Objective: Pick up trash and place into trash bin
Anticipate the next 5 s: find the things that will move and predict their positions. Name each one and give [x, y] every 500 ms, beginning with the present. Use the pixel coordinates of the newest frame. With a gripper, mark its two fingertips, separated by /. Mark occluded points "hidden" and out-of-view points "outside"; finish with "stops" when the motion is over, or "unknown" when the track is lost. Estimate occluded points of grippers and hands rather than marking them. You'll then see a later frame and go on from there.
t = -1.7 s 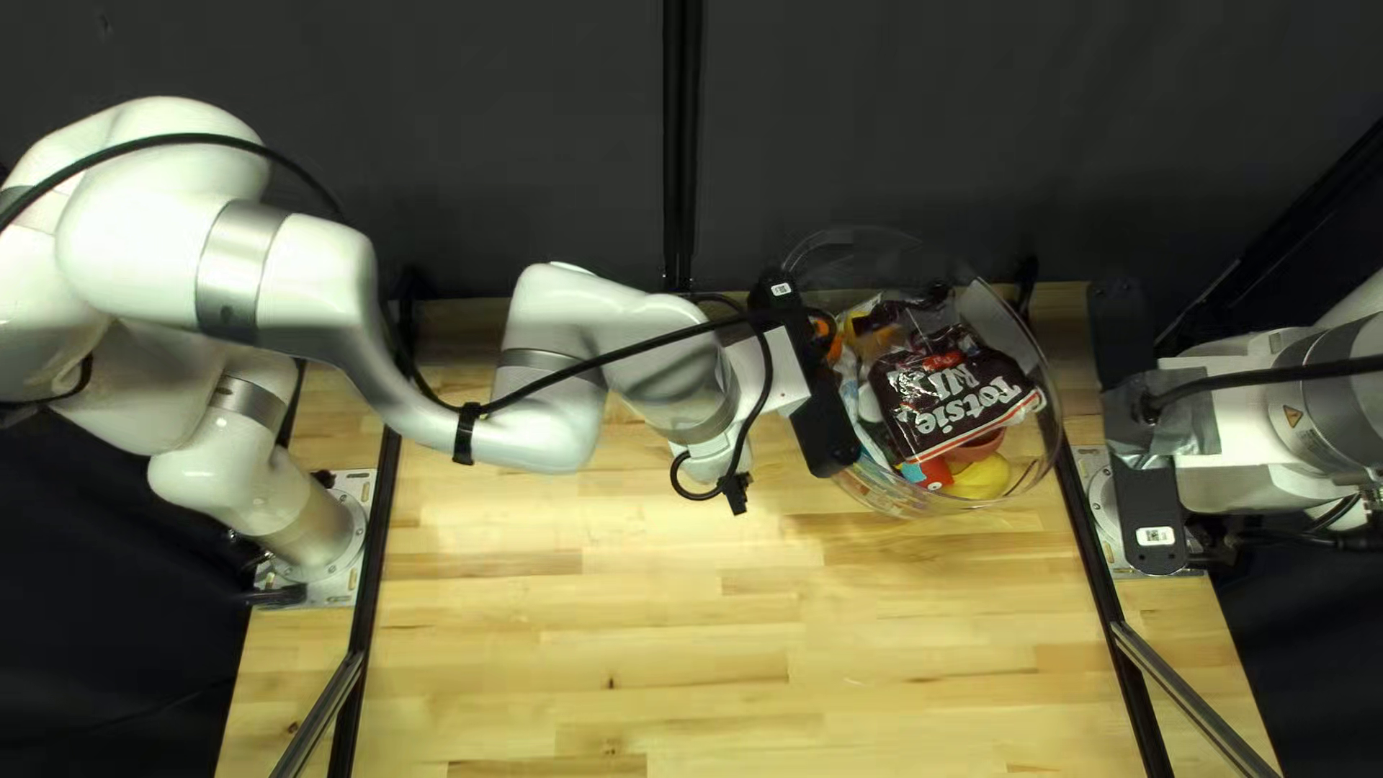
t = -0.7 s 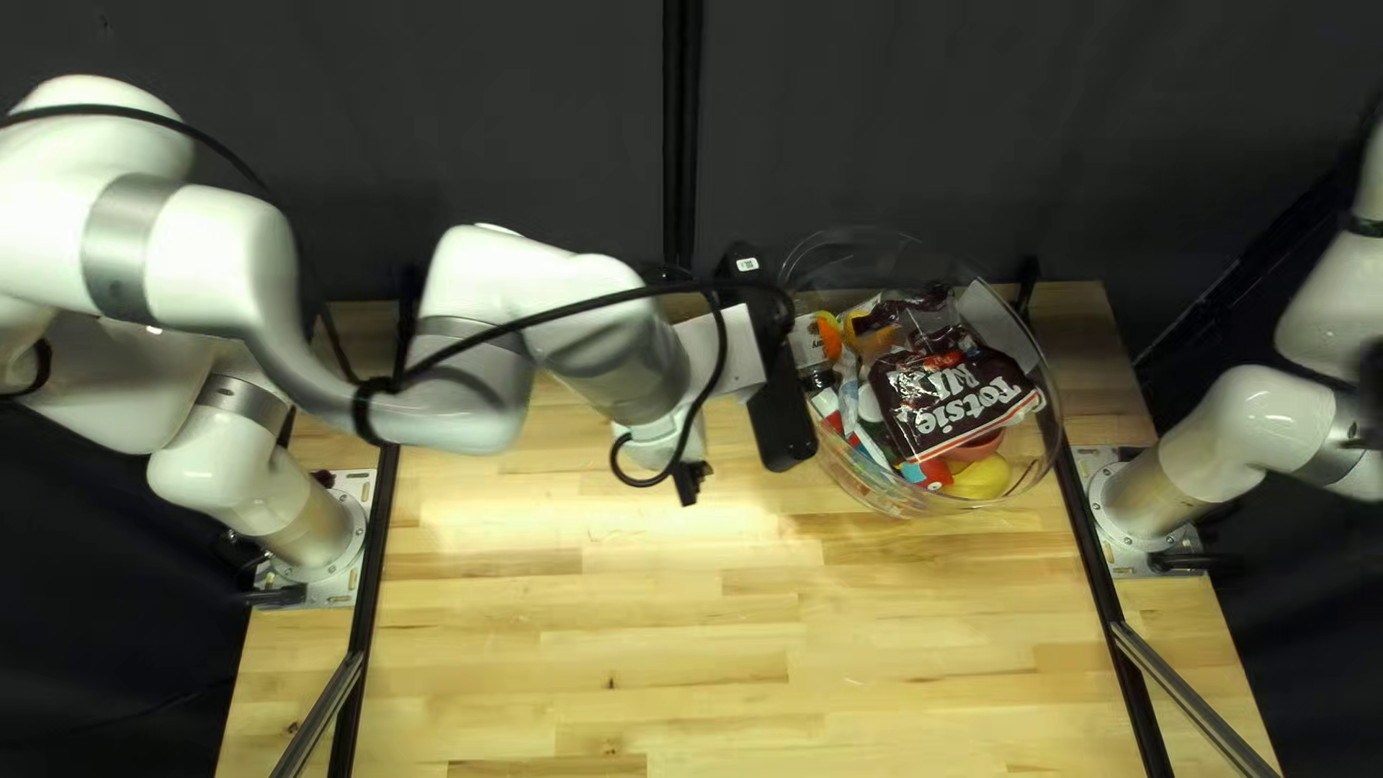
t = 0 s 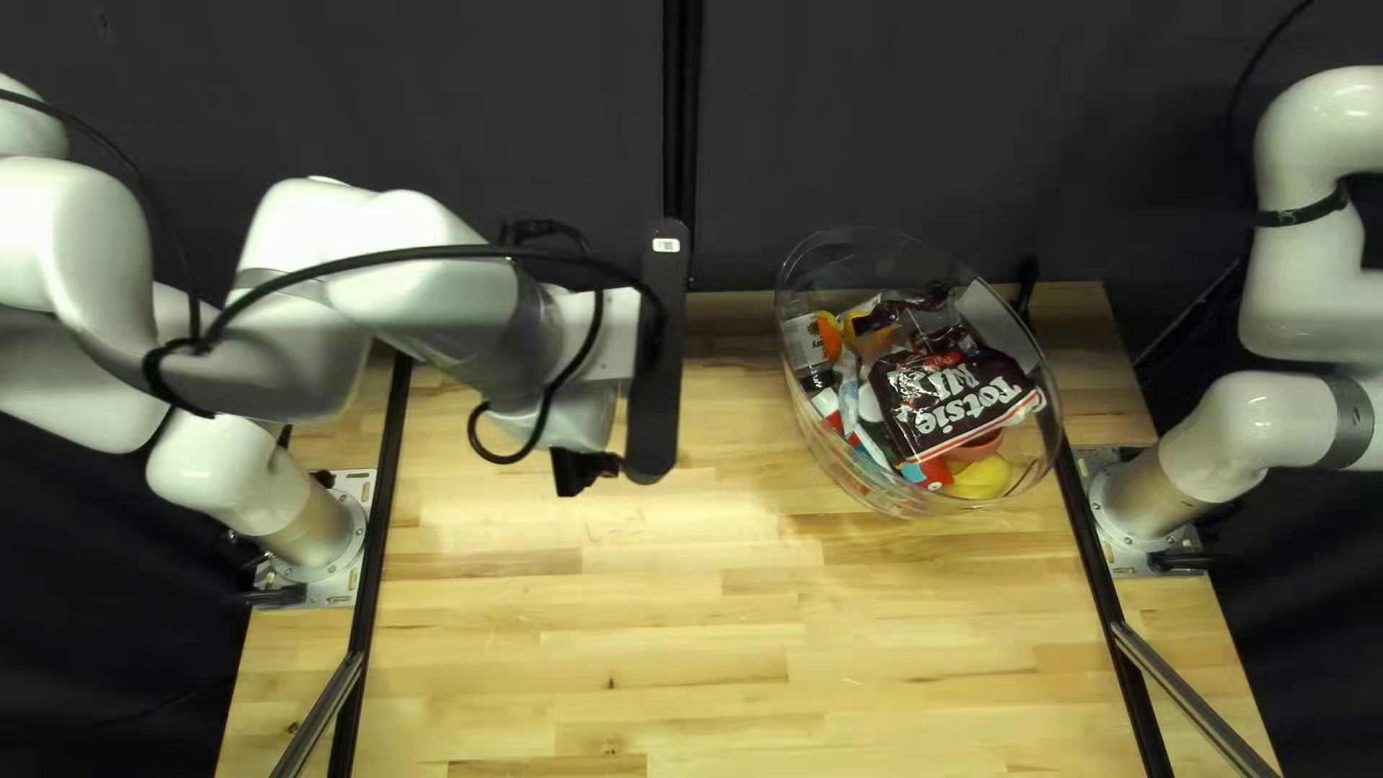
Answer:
left gripper: [616, 467]/[620, 372] [592, 457]/[596, 365] [574, 451]/[579, 360] [568, 450]/[573, 359] [568, 450]/[573, 359] [567, 449]/[572, 358] [548, 436]/[554, 345] [541, 429]/[547, 339] [516, 421]/[524, 331] stops
right gripper: outside outside outside outside outside [1084, 489]/[1067, 392] [1072, 463]/[1055, 370] [1063, 470]/[1045, 377] [1011, 475]/[996, 381] [984, 479]/[972, 383] [983, 480]/[970, 385]

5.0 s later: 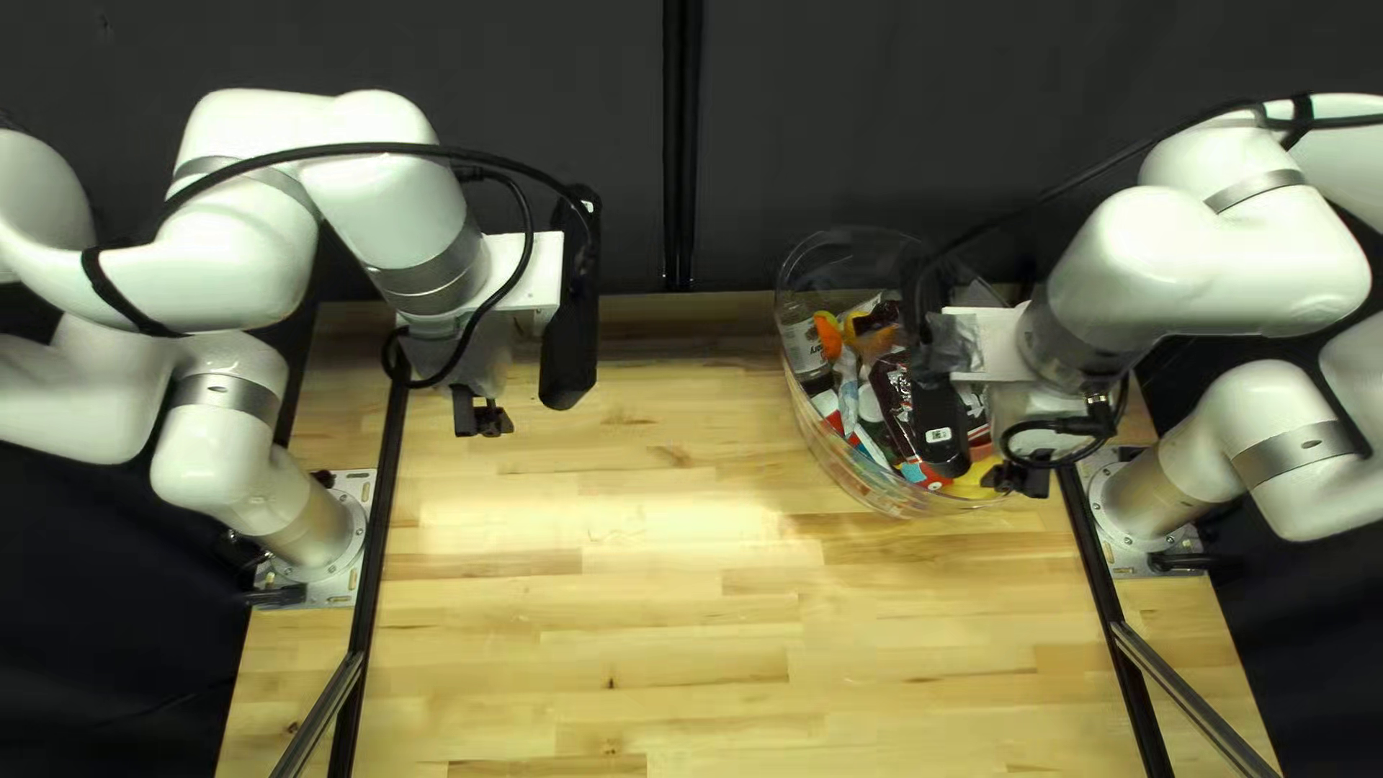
right gripper: [983, 480]/[970, 385] [983, 480]/[970, 385] [983, 480]/[970, 385] [985, 480]/[972, 385] [1002, 482]/[987, 386] [1016, 478]/[1000, 384] [1028, 474]/[1013, 381] stops

